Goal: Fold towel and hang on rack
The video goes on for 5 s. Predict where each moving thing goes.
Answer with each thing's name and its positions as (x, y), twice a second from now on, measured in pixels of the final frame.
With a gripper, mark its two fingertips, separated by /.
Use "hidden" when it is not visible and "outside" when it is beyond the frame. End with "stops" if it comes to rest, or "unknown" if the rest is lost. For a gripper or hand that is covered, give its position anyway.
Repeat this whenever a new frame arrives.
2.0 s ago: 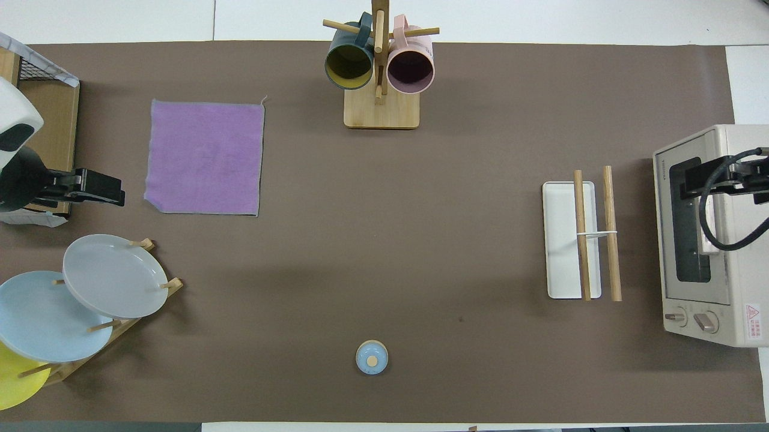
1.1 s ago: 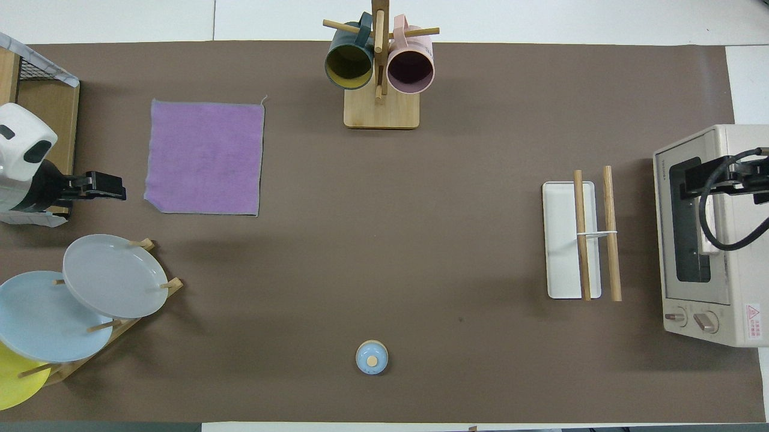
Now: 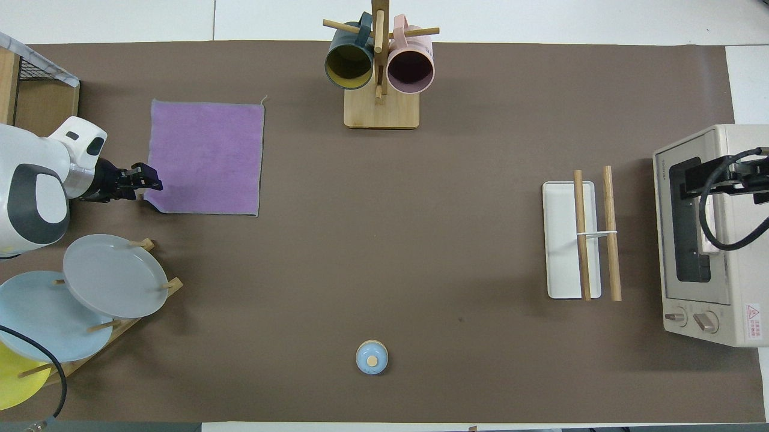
purple and grey towel: (205, 157) (205, 157) (205, 157) (205, 157) (205, 157) (219, 159) (253, 174) stops
robot's left gripper: (157, 183)/(131, 193) (157, 188)/(140, 194) (150, 192)/(149, 192) (148, 192)/(147, 192) (145, 188)/(145, 189) (186, 175)/(185, 175) (276, 211)/(276, 210) (280, 208)/(267, 207) (249, 186)/(208, 191) (254, 199)/(219, 205) (256, 203)/(226, 210)

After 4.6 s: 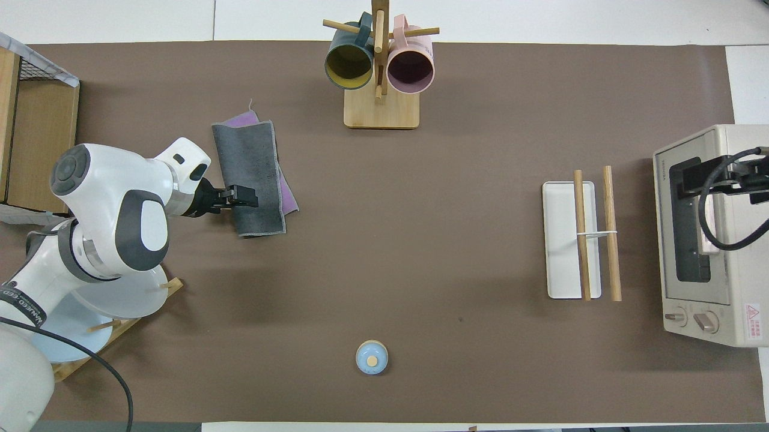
purple and grey towel: (254, 176) (254, 176) (254, 176) (253, 175) (253, 177) (277, 193) (328, 202) (373, 209) (389, 203) (398, 209) (397, 211)
robot's left gripper: (254, 199)/(219, 206) (256, 203)/(227, 210) (248, 206)/(240, 207) (243, 203)/(243, 203) (236, 177)/(235, 177) (268, 170)/(267, 171) (323, 181)/(322, 182) (361, 188)/(361, 189) (380, 182)/(380, 183) (388, 186)/(389, 188) (386, 186)/(387, 187)
robot's right gripper: (754, 195)/(685, 191) (754, 195)/(685, 191) (754, 195)/(685, 191) (754, 195)/(685, 191) (753, 195)/(685, 191) (751, 198)/(682, 194) (662, 221)/(609, 205) (522, 217)/(503, 157) (448, 234)/(440, 170) (427, 229)/(420, 169) (405, 209)/(402, 184)

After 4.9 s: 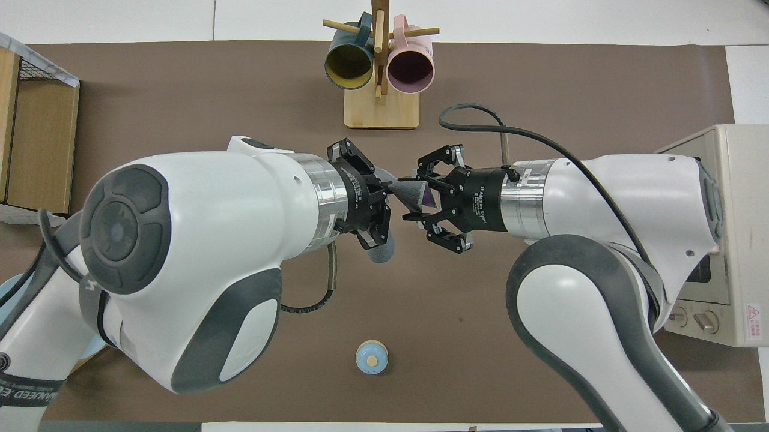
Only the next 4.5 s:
purple and grey towel: (396, 210) (397, 213) (408, 217) (495, 229) (571, 227) (595, 220) (588, 221) stops
robot's left gripper: (386, 185)/(387, 187) (390, 192)/(391, 193) (381, 179)/(392, 212) (320, 140)/(324, 201) (243, 136)/(218, 188) (194, 163)/(143, 189) (160, 195)/(95, 204) (119, 202)/(51, 207) (114, 197)/(50, 203) (117, 195)/(53, 202)
robot's right gripper: (408, 216)/(403, 179) (402, 198)/(401, 197) (407, 203)/(406, 201) (507, 217)/(506, 216) (612, 214)/(611, 214) (660, 215)/(659, 215) (680, 217)/(657, 217) (727, 207)/(667, 207) outside/(713, 210) (759, 195)/(689, 196)

